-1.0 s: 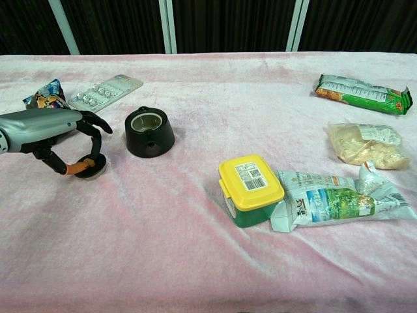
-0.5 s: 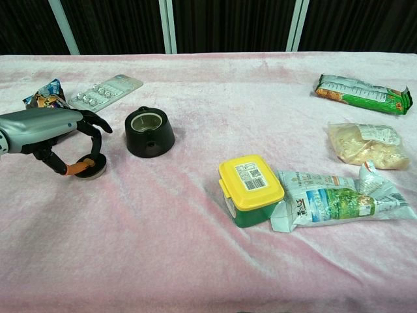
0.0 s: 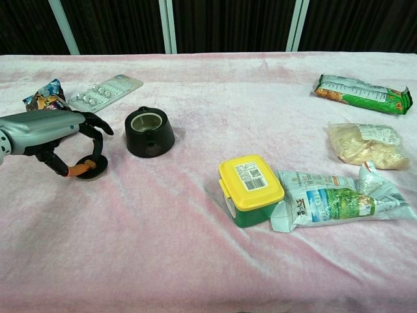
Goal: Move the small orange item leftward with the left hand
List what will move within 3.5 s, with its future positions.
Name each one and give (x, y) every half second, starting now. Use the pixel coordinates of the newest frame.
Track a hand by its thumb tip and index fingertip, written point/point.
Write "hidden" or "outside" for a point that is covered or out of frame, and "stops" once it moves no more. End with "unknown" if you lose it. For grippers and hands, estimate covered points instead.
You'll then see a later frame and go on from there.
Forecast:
black teapot lid with orange knob: (92, 168) (99, 120) (128, 91) (147, 113) (147, 120) stops
five-fingered robot hand: (89, 167)/(94, 160) (97, 118)/(101, 112) (125, 87)/(130, 81) (145, 110)/(149, 104) (147, 120)/(151, 115) (142, 109)/(150, 94) (137, 92)/(150, 61) outside

